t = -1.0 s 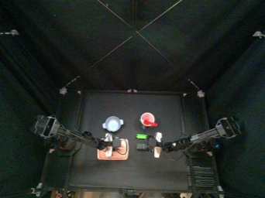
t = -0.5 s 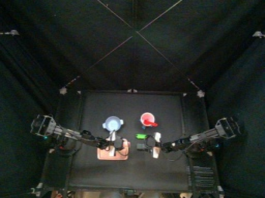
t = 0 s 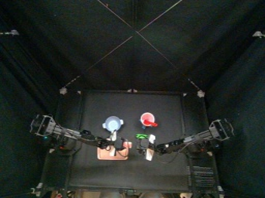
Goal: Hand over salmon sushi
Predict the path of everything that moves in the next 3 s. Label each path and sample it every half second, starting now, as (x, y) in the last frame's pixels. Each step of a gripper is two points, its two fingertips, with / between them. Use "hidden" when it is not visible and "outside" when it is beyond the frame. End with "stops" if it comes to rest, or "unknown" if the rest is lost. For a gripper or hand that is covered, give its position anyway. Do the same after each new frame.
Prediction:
robot's right gripper: (138, 152)/(140, 142) (132, 151)/(134, 142) (131, 153)/(133, 143) stops

